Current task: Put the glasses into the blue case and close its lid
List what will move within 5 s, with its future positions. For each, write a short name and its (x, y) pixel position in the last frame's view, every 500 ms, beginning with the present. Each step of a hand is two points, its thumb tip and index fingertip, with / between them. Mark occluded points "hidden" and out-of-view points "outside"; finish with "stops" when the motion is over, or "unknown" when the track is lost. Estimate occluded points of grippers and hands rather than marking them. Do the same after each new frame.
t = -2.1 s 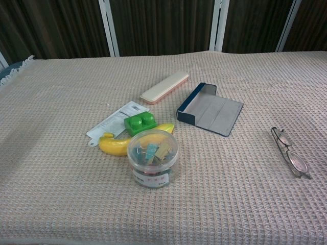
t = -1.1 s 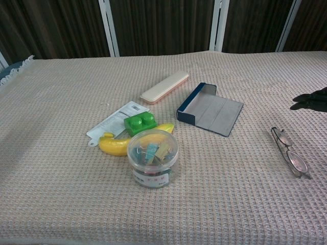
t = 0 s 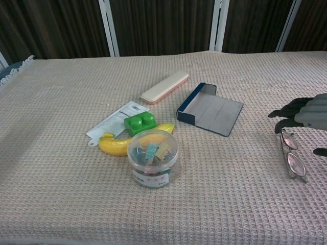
wire-rimmed glasses: (293, 155) (300, 160) (300, 160) (300, 160) (303, 161) (294, 146) (278, 121) (243, 102) (217, 104) (203, 105) (194, 105)
five-fingered robot hand: (313, 152)/(276, 132) (326, 149)/(297, 130) (316, 157)/(296, 145) (308, 160)/(296, 153) (305, 158)/(301, 155) (295, 143)/(294, 141) (281, 120)/(280, 118) (247, 100)/(246, 98) (221, 101)/(220, 99) (205, 105)/(204, 102) (197, 104)/(194, 99)

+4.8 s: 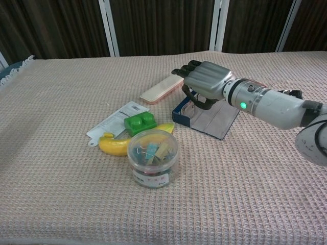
wire-rimmed glasses: (194, 104) (195, 106) (195, 106) (195, 106) (195, 106) (194, 106) (192, 105) (187, 102) (189, 103) (209, 115) (223, 125)
blue folding glasses case: (206, 112) (205, 112) (205, 112) (205, 112) (205, 112) (205, 112) (200, 110) (193, 105) (195, 104) (214, 115) (228, 124)
five-fingered robot hand: (196, 103)/(195, 101) (200, 106)/(193, 97) (228, 118)/(213, 104) (248, 126)/(230, 110) (243, 126)/(228, 114) (236, 125)/(224, 115) (227, 121)/(222, 115) (218, 112)/(216, 108) (219, 109)/(219, 106) (240, 120)/(240, 117) (246, 119)/(245, 116)

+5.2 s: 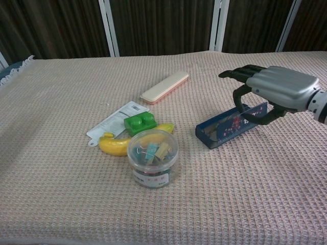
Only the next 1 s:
blue folding glasses case: (230, 125) (223, 122) (221, 122)
five-fingered robot hand: (242, 115)/(242, 111) (222, 110)/(223, 106) (216, 107)/(216, 106)

